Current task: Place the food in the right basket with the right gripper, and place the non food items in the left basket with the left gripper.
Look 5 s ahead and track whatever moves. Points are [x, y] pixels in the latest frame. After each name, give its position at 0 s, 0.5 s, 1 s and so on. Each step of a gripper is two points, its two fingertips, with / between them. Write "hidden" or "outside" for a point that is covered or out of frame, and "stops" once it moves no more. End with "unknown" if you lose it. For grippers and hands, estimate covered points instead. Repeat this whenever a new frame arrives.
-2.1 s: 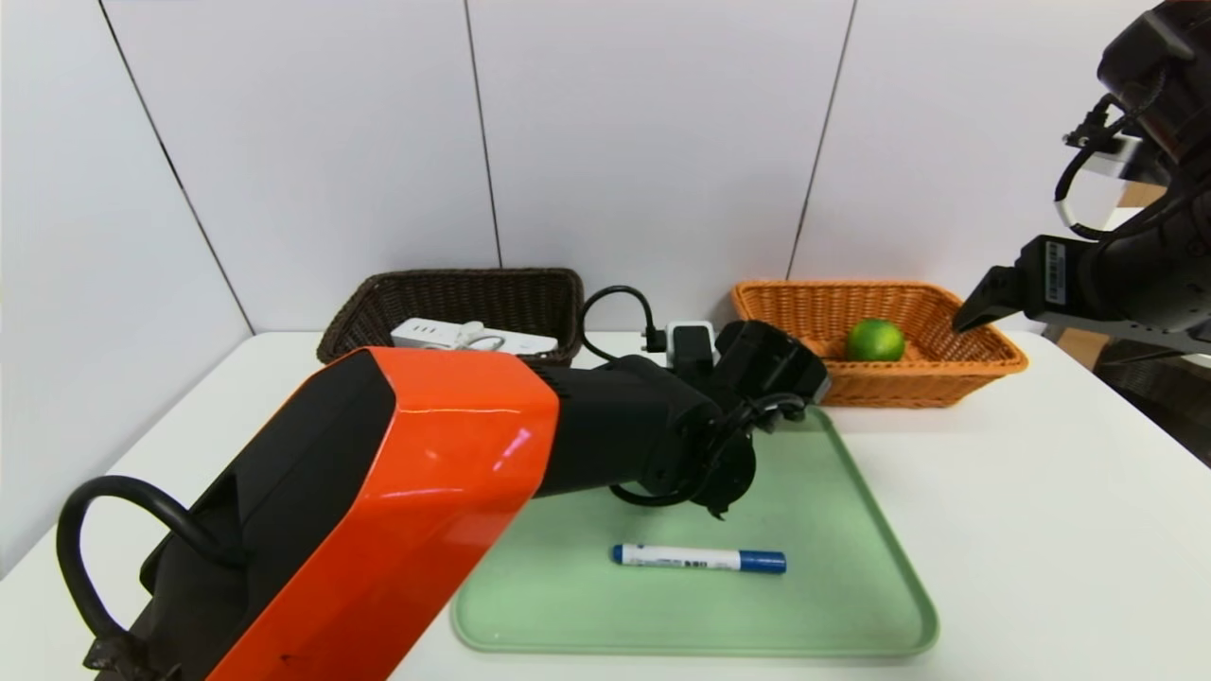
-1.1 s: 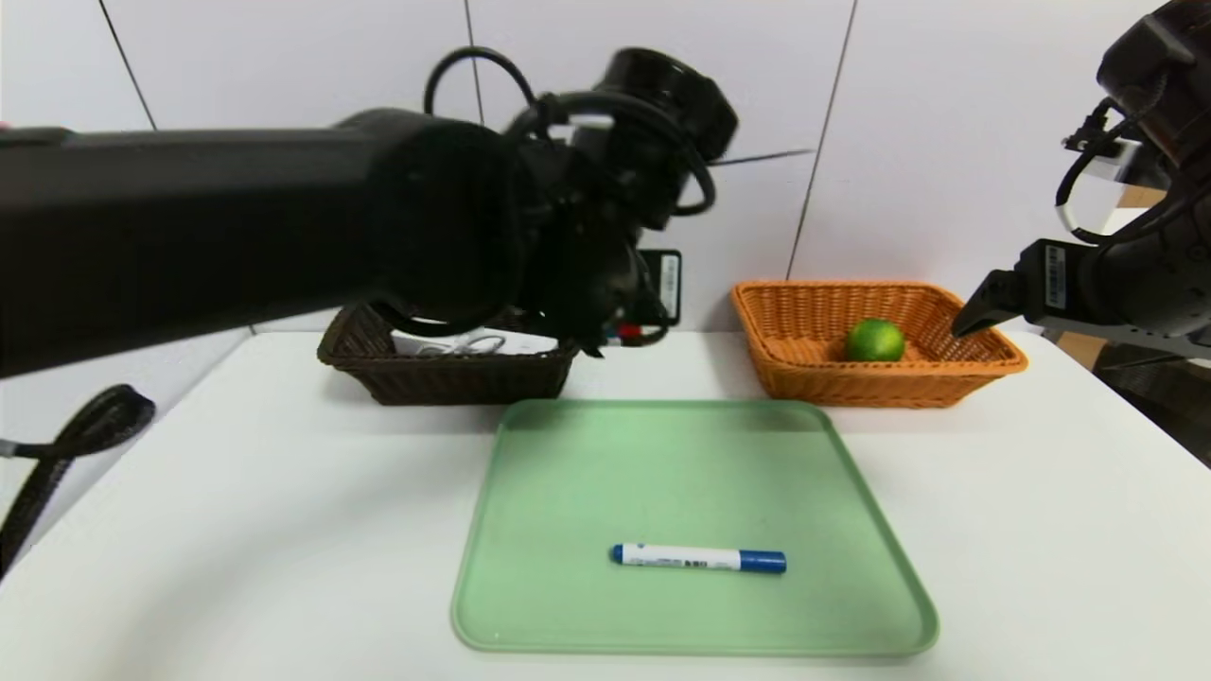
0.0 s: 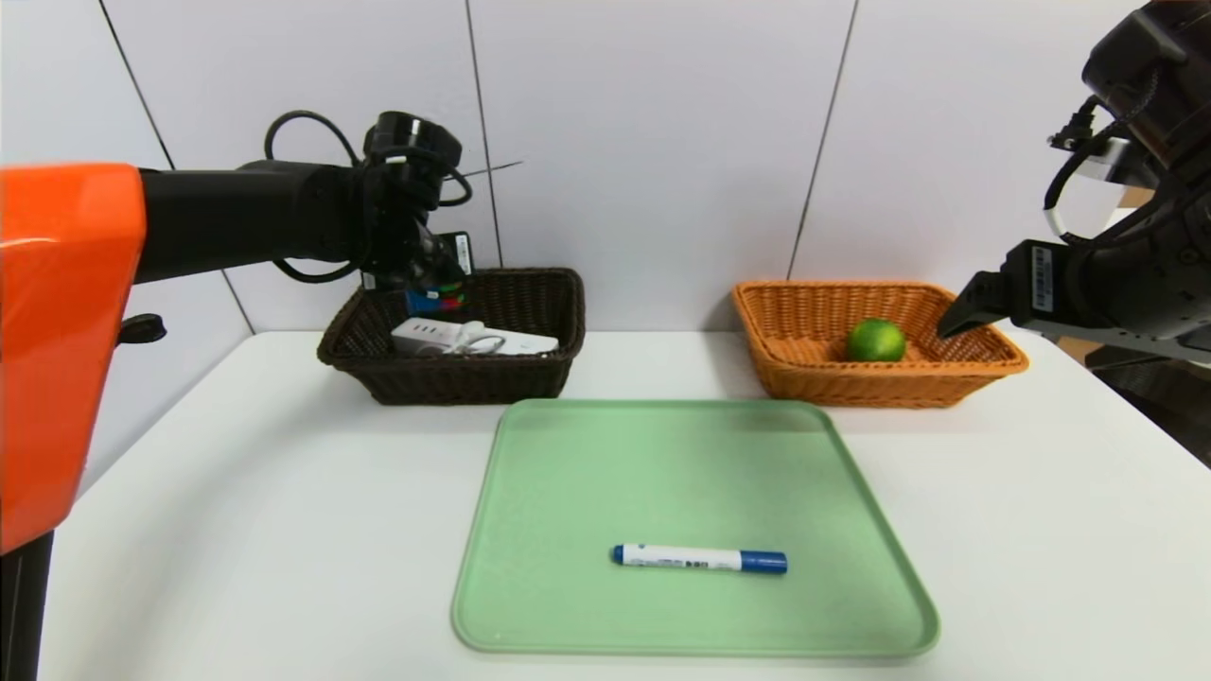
multicolored puzzle cube: [433, 289] [423, 312] stops
left gripper: [407, 293]/[460, 288] [397, 316]/[448, 312] [403, 325]/[454, 322] [390, 316]/[459, 311] [368, 276]/[450, 272] [351, 284]/[430, 280] [344, 362]/[404, 358] [324, 420]/[374, 416] [289, 458]/[342, 451] [260, 482]/[314, 475] [245, 481]/[296, 474]
right gripper: [937, 333]/[971, 320] [940, 323]/[974, 310] [939, 322]/[973, 308] [935, 318]/[969, 307] [936, 318]/[970, 305] [908, 367]/[952, 340] [846, 471]/[912, 416] [790, 531]/[861, 459] [738, 542]/[796, 466] [698, 554]/[748, 474] [680, 571]/[731, 484]

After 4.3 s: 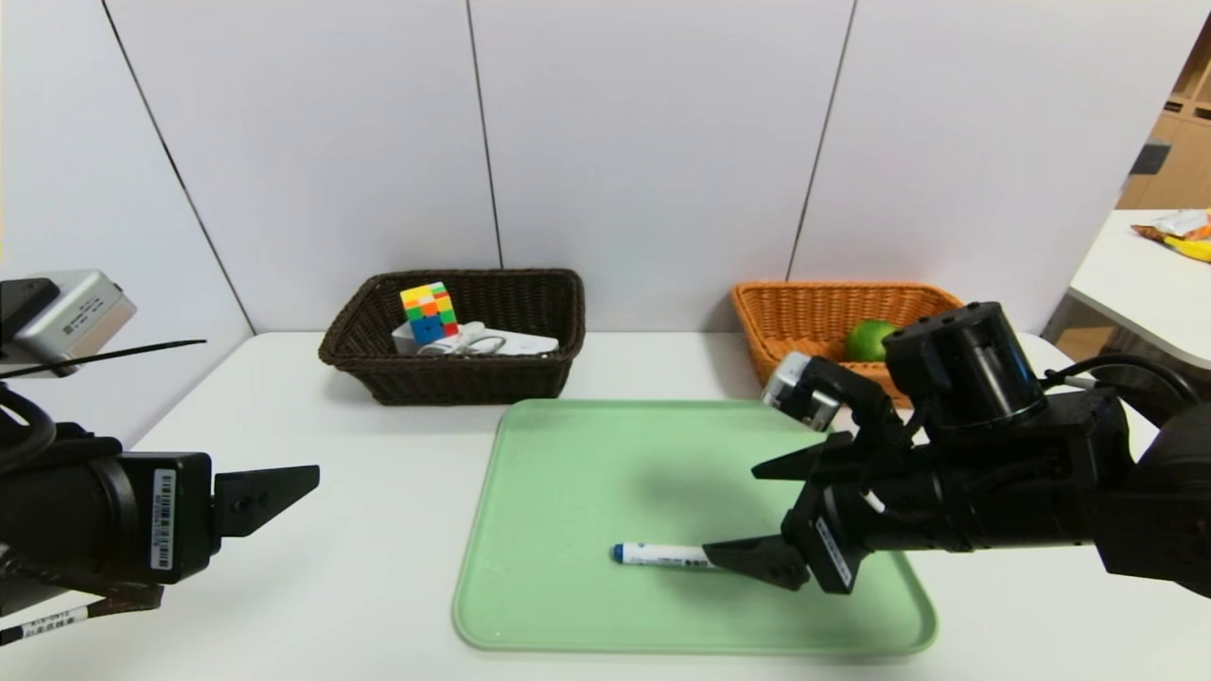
left gripper: [265, 482]/[320, 475] [250, 482]/[302, 474] [235, 481]/[284, 473] [226, 479]/[273, 472] [225, 475]/[272, 468] [227, 475]/[274, 466] [229, 475]/[278, 465] [232, 472]/[280, 462] stops
right gripper: [704, 549]/[753, 471] [686, 566]/[737, 481] [668, 583]/[720, 490] [658, 595]/[710, 499] [655, 601]/[706, 504] [655, 602]/[706, 505] [656, 603]/[709, 505] [654, 602]/[710, 507] [651, 602]/[710, 509] [665, 583]/[699, 527] [677, 565]/[694, 537]

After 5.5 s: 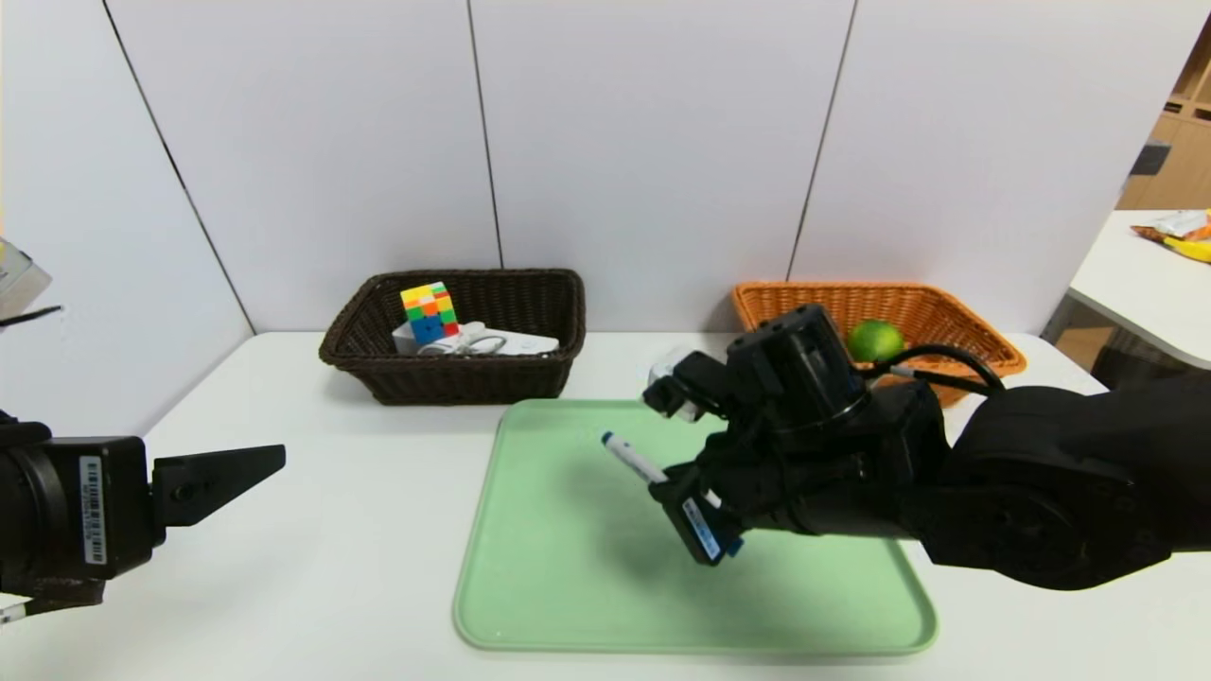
blue and white marker: [672, 494] [601, 336] [534, 242] [534, 274] [536, 282] hidden hidden hidden hidden hidden hidden
left gripper: [238, 463]/[286, 454] [243, 487]/[290, 479] [254, 471]/[301, 463] [234, 462]/[281, 455] [234, 462]/[282, 454] [238, 446]/[285, 438] [243, 425]/[290, 417] [234, 408]/[282, 400] [199, 399]/[246, 392] [99, 380]/[145, 372] outside
right gripper: [649, 490]/[664, 471] [581, 332]/[599, 321] [518, 238]/[537, 229] [522, 279]/[541, 271] [524, 288]/[544, 280] [517, 274]/[554, 266] [508, 253]/[565, 244] [572, 254]/[639, 244] [783, 300]/[836, 289] [1017, 345]/[1062, 334] outside

